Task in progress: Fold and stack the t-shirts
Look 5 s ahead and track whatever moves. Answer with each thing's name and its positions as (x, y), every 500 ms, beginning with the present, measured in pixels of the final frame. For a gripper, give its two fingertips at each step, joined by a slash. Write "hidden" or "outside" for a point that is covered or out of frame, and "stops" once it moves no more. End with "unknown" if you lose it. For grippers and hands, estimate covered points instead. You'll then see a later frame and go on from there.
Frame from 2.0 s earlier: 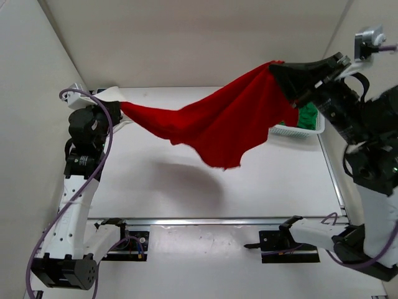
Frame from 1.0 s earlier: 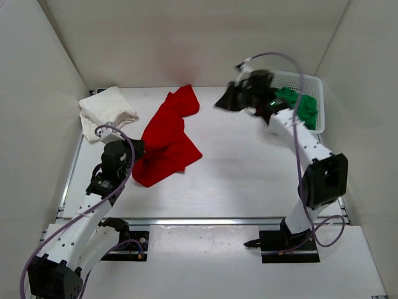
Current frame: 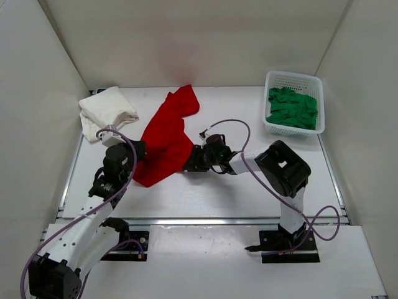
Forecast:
red t-shirt: (167, 139) (167, 139) (173, 142) (189, 151) (195, 155) (195, 156) (196, 156) (192, 144) (192, 142) (187, 150) (186, 151)
robot's left gripper: (144, 141)/(144, 141) (144, 142)/(144, 142) (138, 125)/(138, 125) (160, 159)/(160, 159) (170, 142)/(170, 142) (136, 159)/(142, 155) (148, 183)/(154, 178) (152, 161)/(152, 161) (112, 124)/(124, 114) (123, 165)/(128, 160) (137, 157)/(141, 156)
robot's right gripper: (182, 168)/(187, 169) (180, 167)/(183, 168) (206, 142)/(207, 143) (252, 175)/(253, 175) (252, 176)/(253, 176) (254, 173)/(255, 174) (254, 177)/(255, 177) (251, 166)/(253, 167) (238, 175)/(239, 175) (244, 187)/(245, 188) (239, 187)/(240, 187)

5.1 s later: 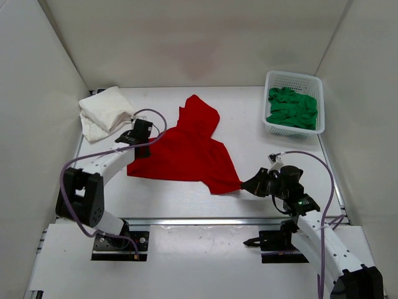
robot's left gripper: (138, 154)/(143, 154) (131, 168)/(139, 169) (133, 168)/(140, 169) (136, 166)/(137, 167) (126, 154)/(126, 154) (136, 160)/(141, 159) (132, 166)/(138, 166) (134, 167)/(134, 167) (128, 162)/(128, 162) (105, 164)/(105, 164) (107, 180)/(110, 173)

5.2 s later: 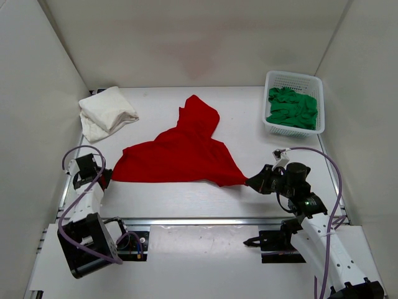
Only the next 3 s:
robot's left gripper: (108, 178)/(109, 174) (110, 183)/(113, 175) (114, 175)/(114, 175) (115, 176)/(115, 176) (114, 177)/(118, 171) (115, 170)/(115, 170) (119, 171)/(119, 171)

